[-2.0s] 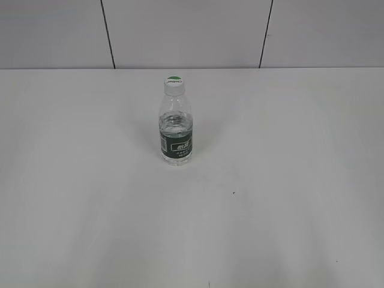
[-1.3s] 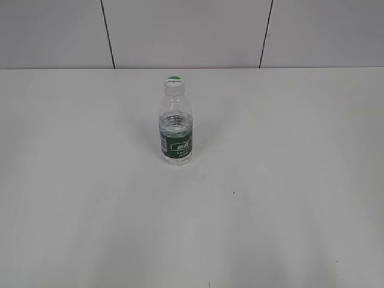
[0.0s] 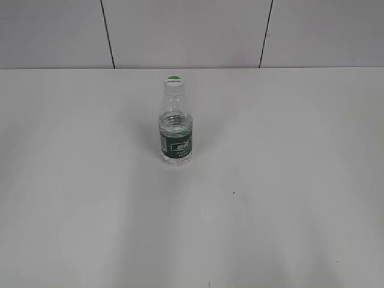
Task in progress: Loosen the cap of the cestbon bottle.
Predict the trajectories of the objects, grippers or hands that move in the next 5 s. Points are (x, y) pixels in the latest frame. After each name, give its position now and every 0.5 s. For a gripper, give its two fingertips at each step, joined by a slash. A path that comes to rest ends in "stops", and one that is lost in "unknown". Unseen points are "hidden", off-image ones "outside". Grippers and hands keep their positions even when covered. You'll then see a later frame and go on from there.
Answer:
robot's left gripper: outside outside (8, 16)/(29, 20) (86, 81)/(99, 92) (102, 111)/(113, 121) (101, 116)/(118, 132) (123, 121)/(139, 137) (159, 124)/(175, 140) (180, 133)/(195, 149) (186, 125)/(200, 139) (193, 126)/(203, 138)

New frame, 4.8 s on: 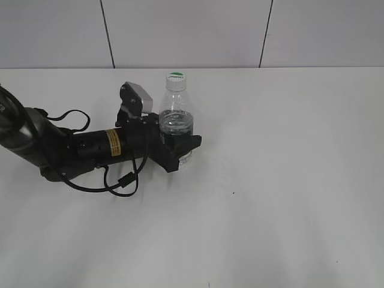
clear water bottle with green label: (176, 122) (183, 127) (192, 133) (199, 139) stops
white and green bottle cap: (176, 81) (181, 85) (191, 91) (200, 97) stops
robot's left gripper: (189, 127)/(200, 138) (197, 128)/(206, 141) (213, 140)/(221, 155) (214, 144)/(222, 159) stops
robot's right gripper: outside outside outside outside outside outside (332, 56)/(371, 72) (221, 51)/(253, 60) (195, 85)/(225, 91) (183, 85)/(212, 90) (183, 90)/(212, 94)

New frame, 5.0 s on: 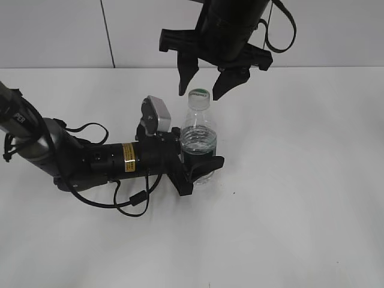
robot's right gripper: (183, 91)/(212, 94) (187, 98)/(208, 100) (189, 100)/(208, 101) (191, 105)/(207, 100) (194, 109)/(204, 98) (198, 111)/(200, 97) (203, 112)/(197, 98) (207, 112)/(194, 99) (206, 112)/(193, 99) (204, 116)/(189, 97) (189, 101)/(184, 78)

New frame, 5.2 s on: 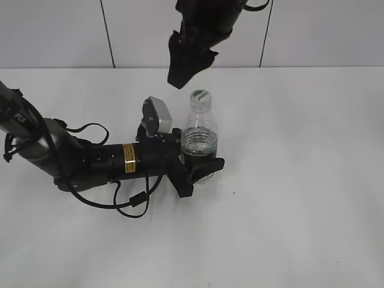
robot's right gripper: (178, 84)/(185, 64) (168, 59)/(199, 61) (187, 78)/(218, 82) (191, 89)/(222, 93) (186, 100)/(215, 104) (191, 100)/(210, 103) (191, 101)/(210, 102) (191, 103)/(208, 99) (193, 106)/(203, 96) (196, 108)/(200, 95) (200, 108)/(196, 94)

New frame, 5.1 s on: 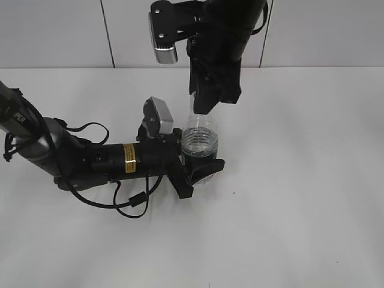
robot's right gripper: (201, 109)/(195, 94) (205, 108)/(192, 95) (207, 107)/(190, 97) (206, 108)/(189, 97) (205, 109)/(187, 96) (203, 112)/(182, 94) (195, 97)/(184, 75) (175, 77)/(197, 69) (190, 68)/(219, 72) (190, 75)/(219, 80) (186, 84)/(214, 89)

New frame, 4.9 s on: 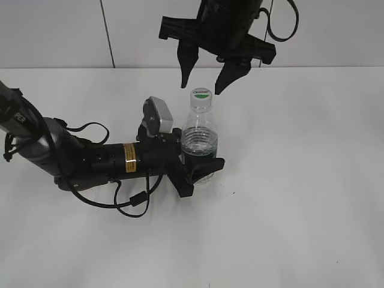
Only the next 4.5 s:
white and green bottle cap: (201, 97) (201, 97) (203, 97) (202, 97) (202, 98) (200, 99) (200, 99) (198, 96) (195, 91) (193, 88)
robot's right gripper: (185, 83)/(214, 89) (189, 96)/(216, 101) (192, 97)/(214, 100) (192, 97)/(212, 99) (195, 102)/(209, 95) (197, 105)/(202, 93) (201, 106)/(199, 92) (201, 106)/(195, 92) (199, 101)/(192, 86) (197, 91)/(193, 77)

